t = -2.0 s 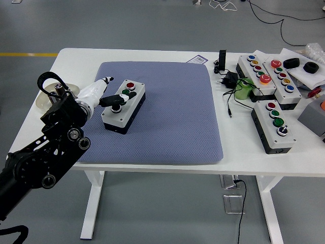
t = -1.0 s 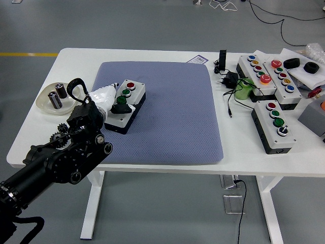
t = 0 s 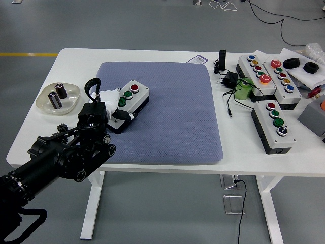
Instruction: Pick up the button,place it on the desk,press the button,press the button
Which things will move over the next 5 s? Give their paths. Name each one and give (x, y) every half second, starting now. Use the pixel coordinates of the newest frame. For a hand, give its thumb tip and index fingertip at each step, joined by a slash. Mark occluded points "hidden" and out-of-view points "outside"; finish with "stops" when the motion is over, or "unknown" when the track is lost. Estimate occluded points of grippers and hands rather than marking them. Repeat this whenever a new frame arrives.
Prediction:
grey push-button control box: (126, 106) (122, 104) (122, 101) (153, 95) (163, 109) (168, 116) (164, 123) stops
white and black robot hand: (137, 115)/(120, 89) (129, 110)/(111, 89) (129, 107)/(111, 86) (156, 105)/(145, 78) (164, 120)/(162, 90) (166, 128)/(170, 98) (161, 134)/(166, 105) (159, 132)/(167, 102) (157, 111)/(173, 75) (162, 103)/(179, 73) (165, 119)/(180, 99)

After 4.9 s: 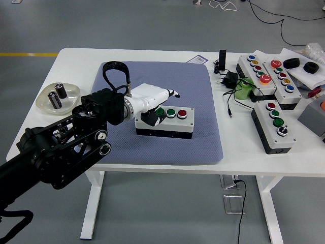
white and black robot hand: (164, 116)/(179, 97) (171, 129)/(183, 111) (171, 129)/(183, 112) (170, 129)/(183, 114) (168, 128)/(182, 114) (166, 117)/(178, 105) (161, 118)/(171, 109) (159, 121)/(169, 112) (158, 118)/(169, 109) (156, 84)/(165, 72) (122, 32)/(103, 10)

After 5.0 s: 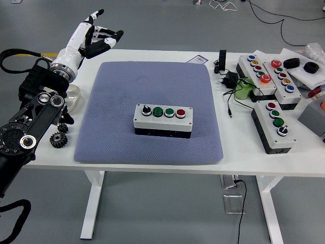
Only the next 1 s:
white and black robot hand: (122, 32)/(103, 10) (42, 32)/(55, 40) (40, 34)/(58, 41)

